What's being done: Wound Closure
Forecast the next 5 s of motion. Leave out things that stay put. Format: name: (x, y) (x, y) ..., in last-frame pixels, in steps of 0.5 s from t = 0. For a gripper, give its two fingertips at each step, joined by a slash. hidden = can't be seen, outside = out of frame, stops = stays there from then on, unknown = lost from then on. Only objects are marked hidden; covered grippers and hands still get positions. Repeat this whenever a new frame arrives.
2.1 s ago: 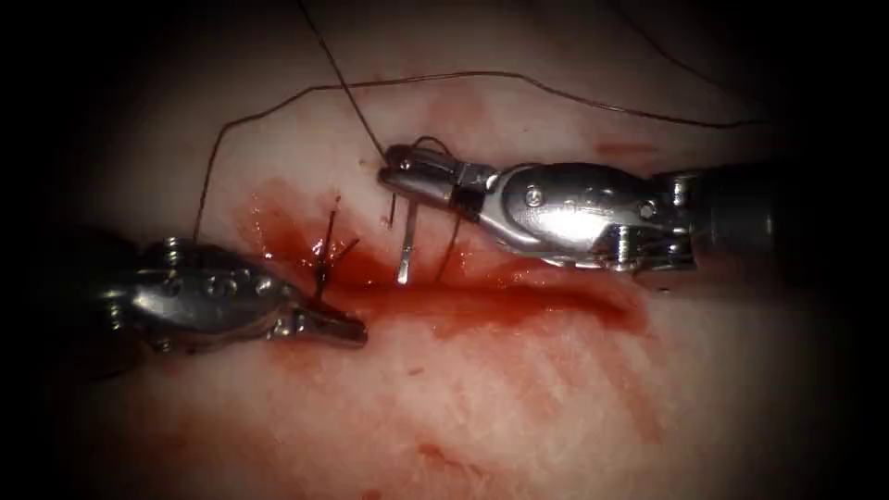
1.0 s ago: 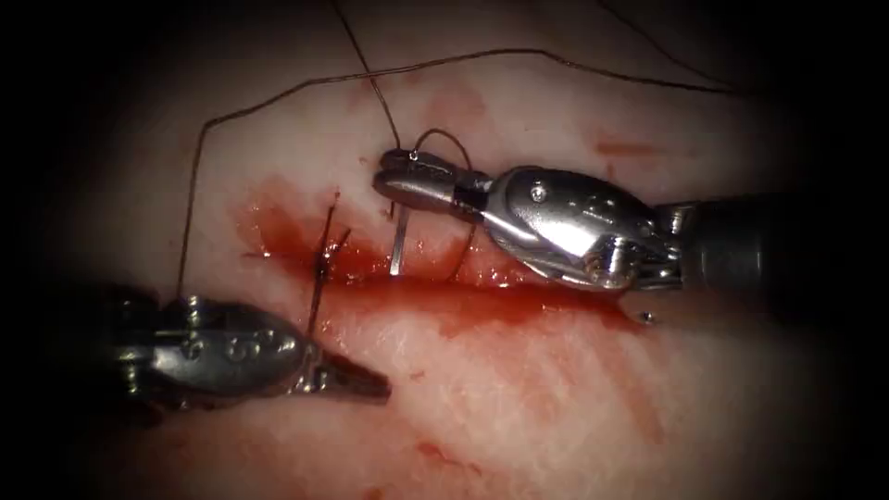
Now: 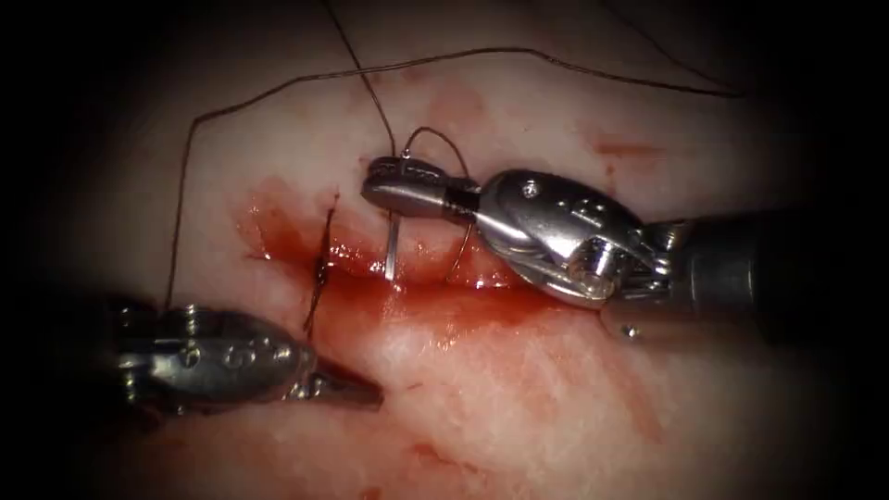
curved suture needle: (393, 254) (393, 251) (392, 248) (392, 246) (390, 250) (387, 276) (383, 314) (385, 321) (388, 299) (396, 304) (395, 317)
left gripper: (382, 393)/(378, 406) (384, 390)/(380, 403) (387, 387)/(382, 400) (388, 386)/(384, 399) (388, 388)/(384, 400) (387, 388)/(383, 400) (386, 386)/(382, 397) (385, 382)/(381, 393) (381, 381)/(377, 394) (381, 377)/(378, 390) (376, 368)/(373, 380)
right gripper: (369, 167)/(364, 189) (369, 160)/(363, 181) (368, 153)/(363, 174) (366, 148)/(360, 168) (361, 155)/(355, 174) (353, 193)/(348, 210) (344, 249)/(339, 262) (344, 256)/(339, 271) (362, 188)/(341, 227) (364, 197)/(355, 220) (378, 211)/(370, 240)

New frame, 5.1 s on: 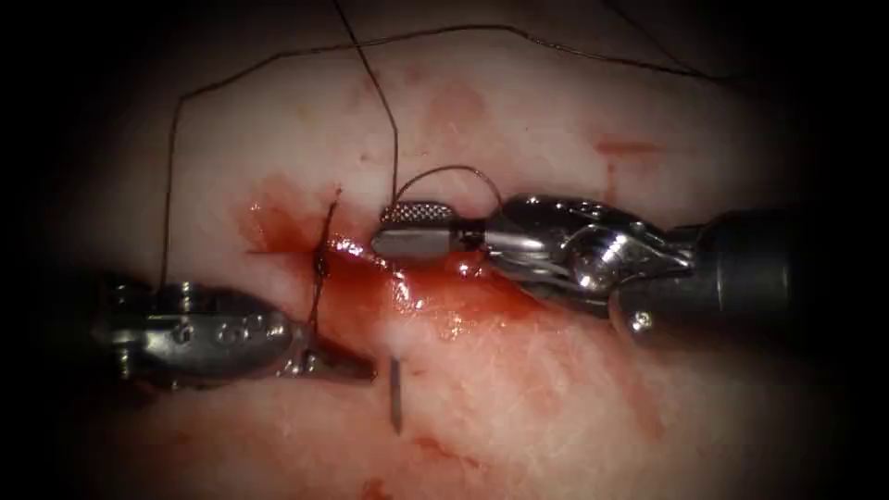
curved suture needle: (394, 319) (394, 319) (394, 319) (399, 344) (407, 415) (383, 414) (318, 285) (253, 156) (247, 138) (288, 182) (299, 212)
black suture thread: (389, 106) (393, 109) (397, 112) (398, 118) (393, 131) (392, 138) (399, 137) (407, 136) (411, 142) (404, 195) (403, 247)
left gripper: (375, 365)/(372, 378) (399, 360)/(395, 379) (422, 356)/(417, 381) (434, 366)/(429, 395) (433, 429)/(426, 448) (414, 440)/(407, 453) (359, 306)/(357, 334) (304, 173)/(307, 215) (298, 158)/(302, 203) (339, 207)/(341, 252) (349, 240)/(347, 287)
right gripper: (382, 212)/(372, 244) (407, 227)/(395, 268) (431, 241)/(417, 293) (450, 254)/(437, 310) (451, 270)/(443, 323) (435, 292)/(428, 338) (412, 306)/(404, 351) (389, 321)/(380, 363) (398, 324)/(394, 345) (401, 401)/(398, 418) (364, 498)/(361, 498)

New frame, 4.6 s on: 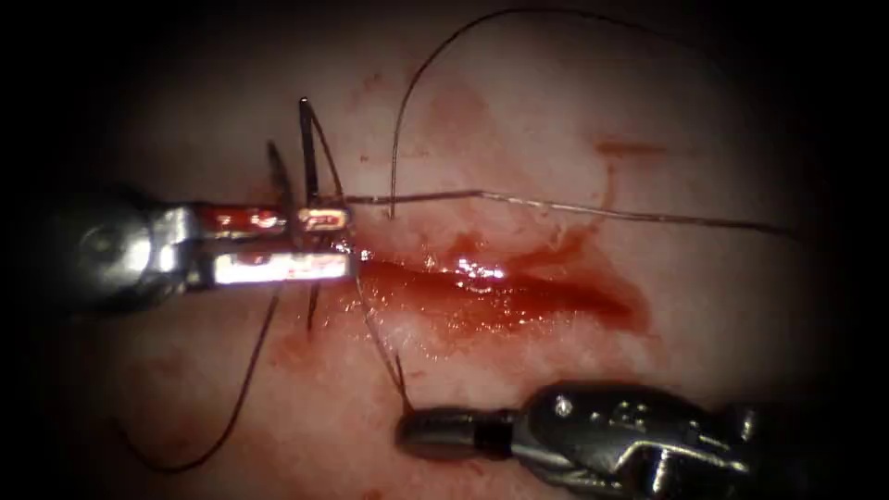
curved suture needle: (297, 193) (282, 195) (211, 125) (201, 121) (200, 131) (202, 160) (194, 169) (171, 164) (141, 161) (111, 157) (138, 177)
black suture thread: (403, 208) (402, 235) (397, 178) (389, 157) (387, 190) (384, 282) (375, 321) (351, 307) (318, 282) (285, 257) (300, 292)
left gripper: (349, 218)/(350, 264) (330, 221)/(329, 268) (255, 144)/(256, 189) (245, 139)/(247, 182) (241, 152)/(242, 194) (241, 189)/(238, 232) (231, 200)/(227, 241) (199, 192)/(193, 232) (155, 183)/(147, 223) (111, 174)/(101, 214) (149, 205)/(144, 245)
right gripper: (401, 421)/(397, 437) (373, 477)/(367, 498) (410, 371)/(389, 473) (392, 330)/(374, 390) (358, 343)/(356, 358) outside outside outside outside (394, 312)/(376, 379) (420, 426)/(415, 450)

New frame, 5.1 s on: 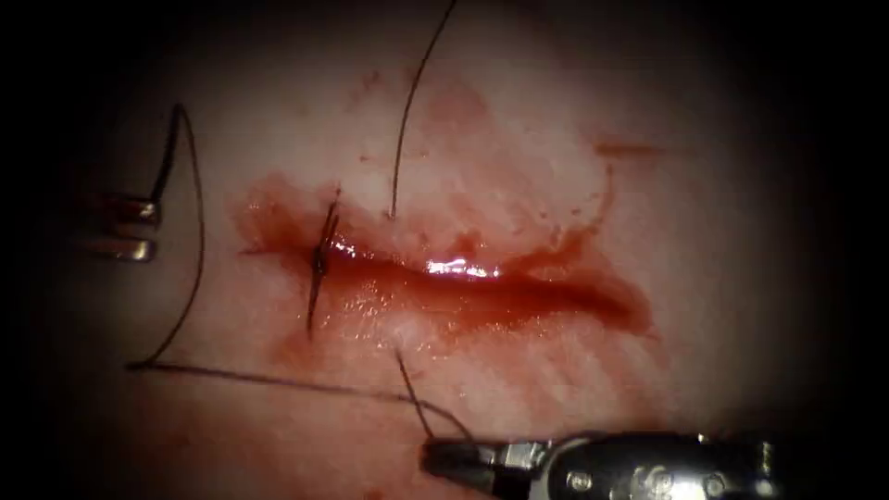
curved suture needle: (143, 181) (151, 186) (154, 189) (157, 190) (159, 191) (162, 192) (163, 194) (164, 197) (169, 201) (169, 203) (164, 209)
black suture thread: (303, 299) (308, 313) (306, 299) (295, 309) (284, 320) (282, 304) (289, 279) (291, 293) (296, 298) (349, 270) (422, 236)
left gripper: (157, 211)/(153, 251) (170, 217)/(162, 255) (174, 221)/(165, 258) (176, 222)/(169, 259) (179, 223)/(173, 260) (182, 225)/(176, 262) (183, 227)/(178, 264) (184, 230)/(180, 267) (189, 234)/(184, 270) (191, 237)/(184, 274) (186, 246)/(178, 281)
right gripper: (425, 449)/(422, 464) outside outside outside outside (418, 411)/(415, 428) outside (521, 448)/(502, 478) (422, 341)/(403, 423) (404, 383)/(391, 445) (428, 483)/(425, 498)

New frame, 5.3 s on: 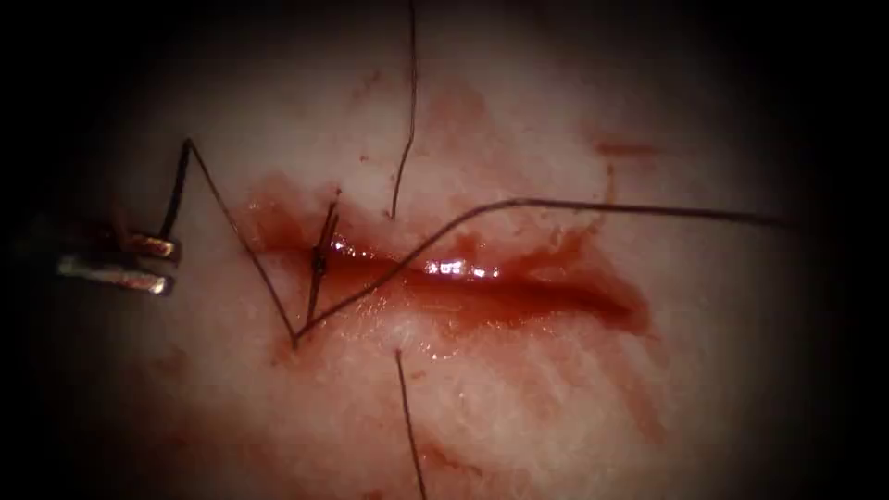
curved suture needle: (156, 214) (161, 223) (165, 232) (165, 235) (165, 236) (158, 240) (168, 246) (178, 253) (186, 261) (189, 264) (190, 268)
black suture thread: (415, 250) (343, 281) (285, 306) (288, 308) (299, 306) (332, 346) (334, 322) (372, 246) (410, 236) (410, 257) (431, 278)
left gripper: (179, 251)/(171, 286) (182, 260)/(175, 295) (186, 268)/(179, 304) (186, 271)/(179, 307) (185, 272)/(178, 308) (179, 276)/(171, 312) (189, 284)/(179, 319) (198, 292)/(190, 327) (208, 299)/(199, 335) (211, 301)/(203, 337) (213, 307)/(203, 342)
right gripper: outside outside (422, 310)/(401, 404) (382, 381)/(379, 397) outside (465, 437)/(451, 498) (430, 356)/(421, 446) (379, 356)/(376, 389) (396, 458)/(394, 475) outside (458, 432)/(444, 498)

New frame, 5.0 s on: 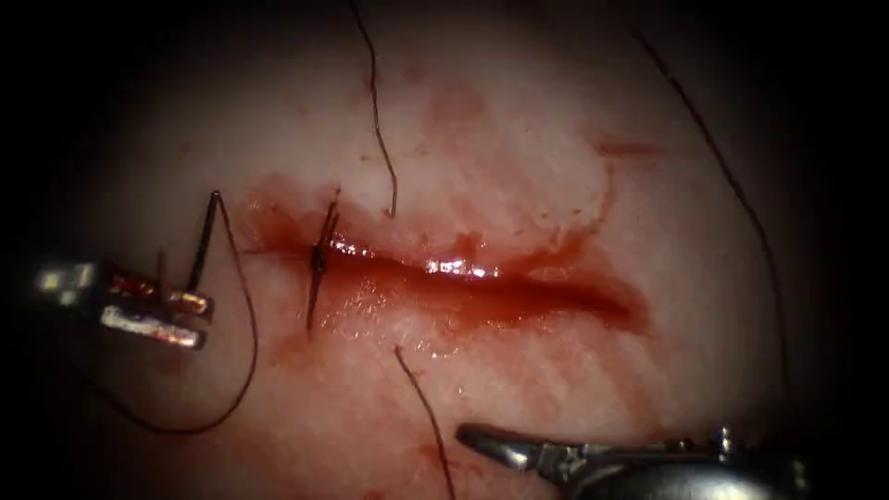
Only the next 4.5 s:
curved suture needle: (190, 268) (196, 273) (200, 276) (200, 277) (201, 278) (201, 279) (205, 283) (207, 284) stops
black suture thread: (431, 278) (431, 265) (436, 251) (441, 248) (432, 261) (353, 242) (365, 225) (369, 228) (403, 324) (408, 333)
left gripper: (213, 307)/(203, 342) (218, 313)/(209, 348) (221, 317)/(213, 351) (221, 317)/(213, 352) (222, 318)/(214, 353) (222, 319)/(214, 354) (226, 322)/(216, 356) (227, 324)/(218, 358) stops
right gripper: (458, 432)/(444, 498) (414, 394)/(408, 429) (391, 403)/(390, 419) (397, 451)/(396, 468) outside (435, 462)/(424, 498) (430, 379)/(421, 461) (377, 376)/(374, 408) (357, 459)/(356, 476) (449, 350)/(432, 429)

